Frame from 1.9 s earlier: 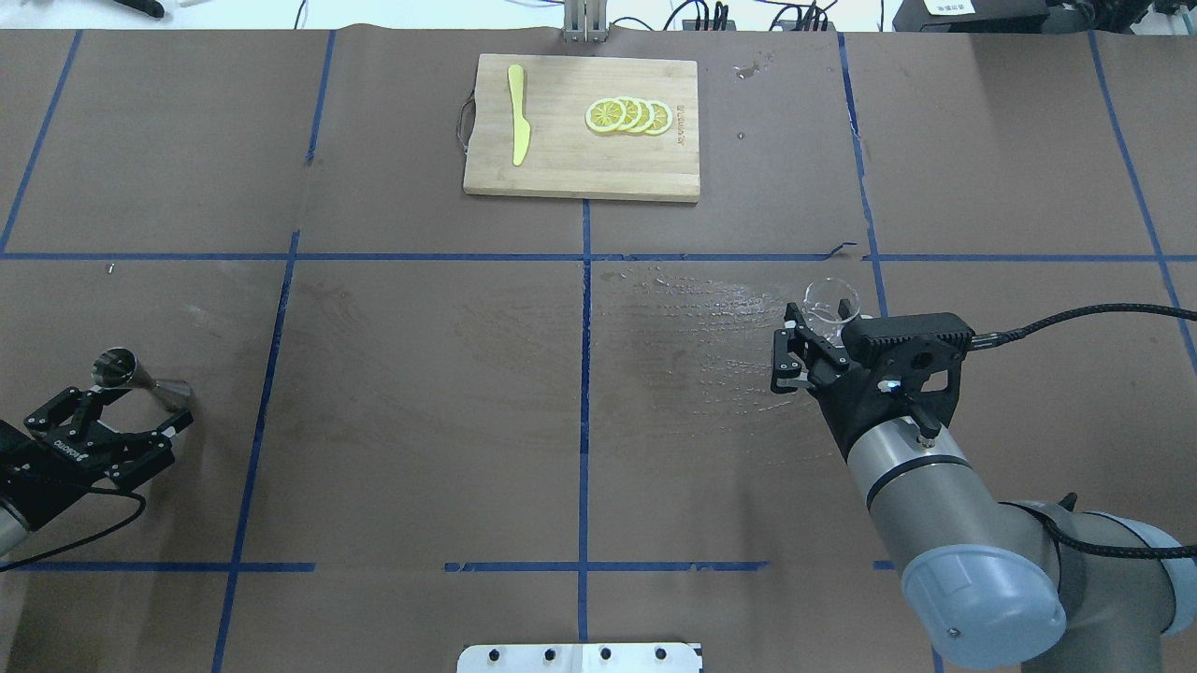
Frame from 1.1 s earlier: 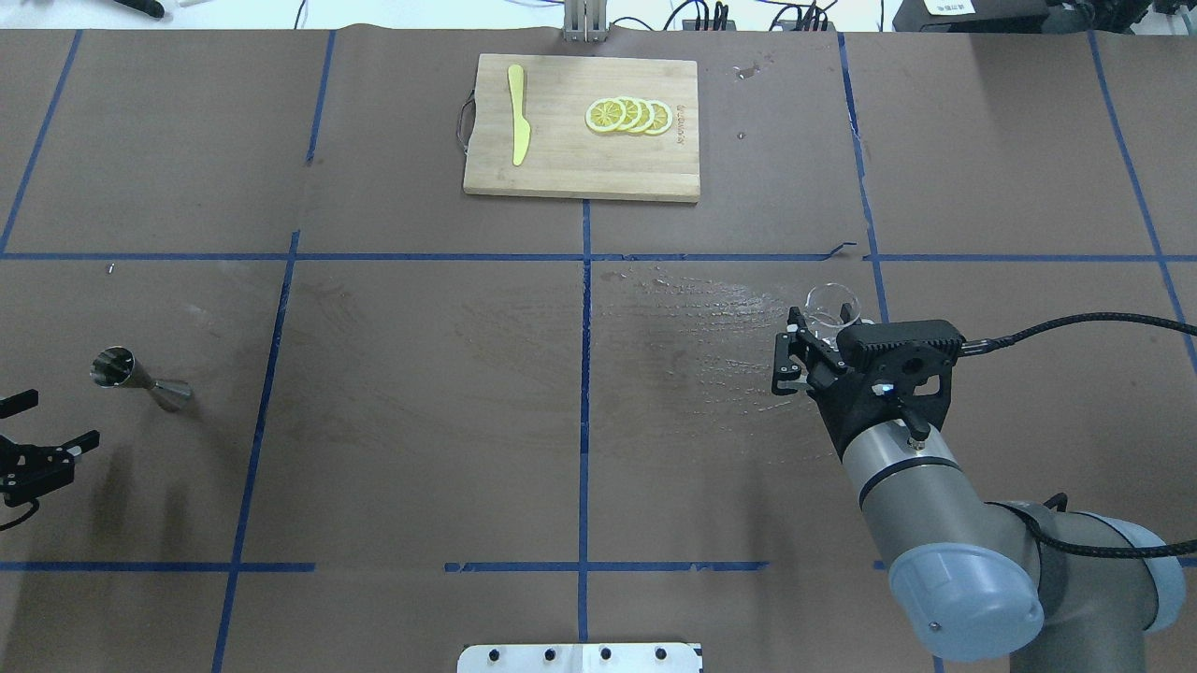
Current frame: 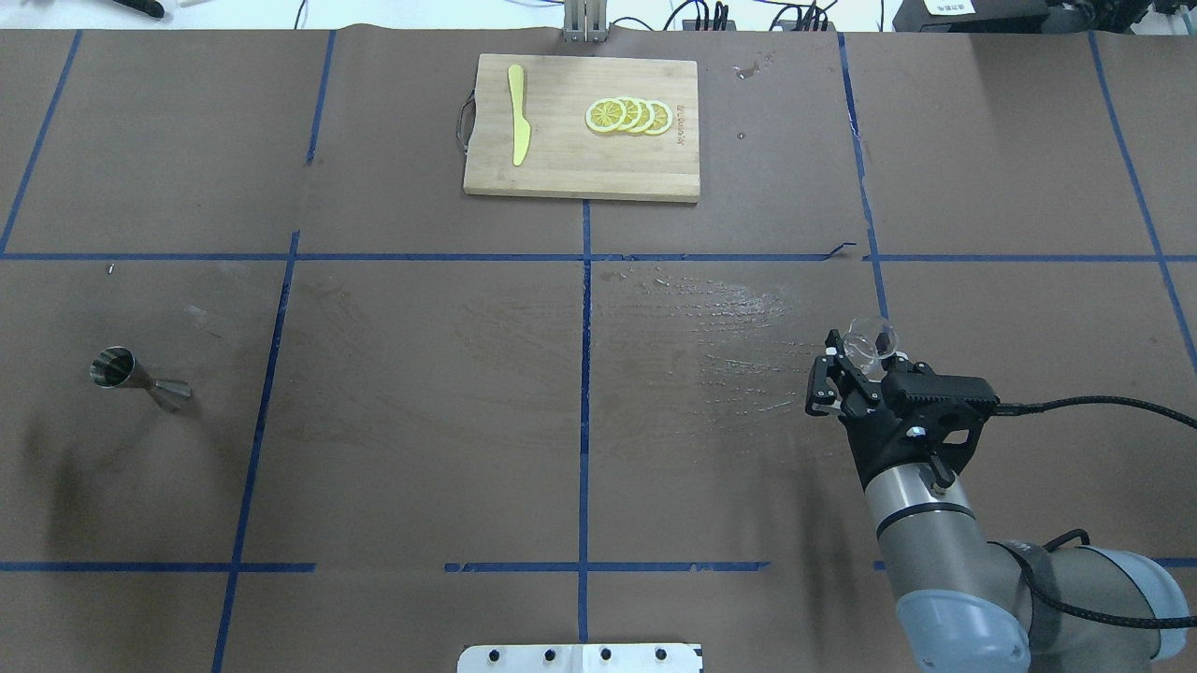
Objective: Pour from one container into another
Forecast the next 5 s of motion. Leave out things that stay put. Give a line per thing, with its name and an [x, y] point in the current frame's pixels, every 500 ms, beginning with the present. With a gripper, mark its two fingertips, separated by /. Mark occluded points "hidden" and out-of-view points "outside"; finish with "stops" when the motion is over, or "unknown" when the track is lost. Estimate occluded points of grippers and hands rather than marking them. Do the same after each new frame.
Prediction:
small clear glass cup: [866, 346] [899, 376] [910, 400] [922, 404] [927, 407] stops
robot's right gripper: [833, 332]/[877, 335] [869, 364]/[910, 368] [882, 384]/[921, 389] [891, 391]/[930, 396] [898, 394]/[937, 400] [906, 390]/[944, 396] [908, 391]/[947, 397] [903, 392]/[951, 400] [889, 394]/[960, 405] [877, 396]/[951, 410] [893, 417]/[973, 427]

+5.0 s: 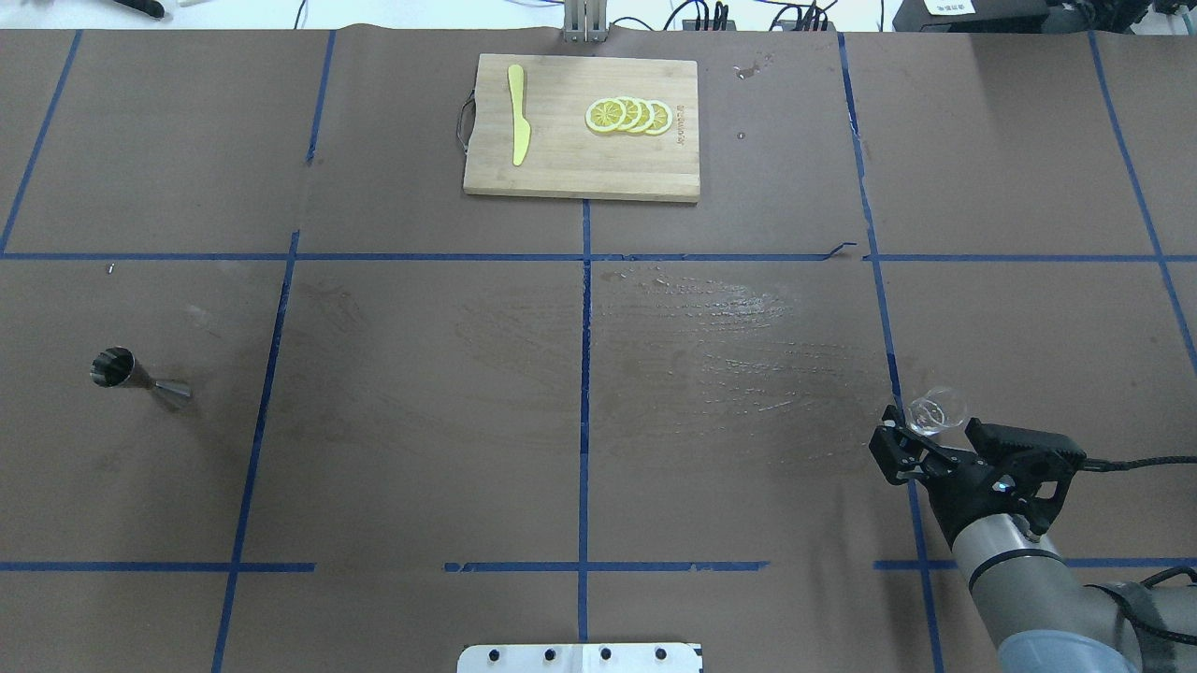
robot's right gripper: [893, 416]/[972, 426] [943, 399]/[1031, 394] [1079, 343]/[1167, 316] outside outside outside outside outside outside outside outside

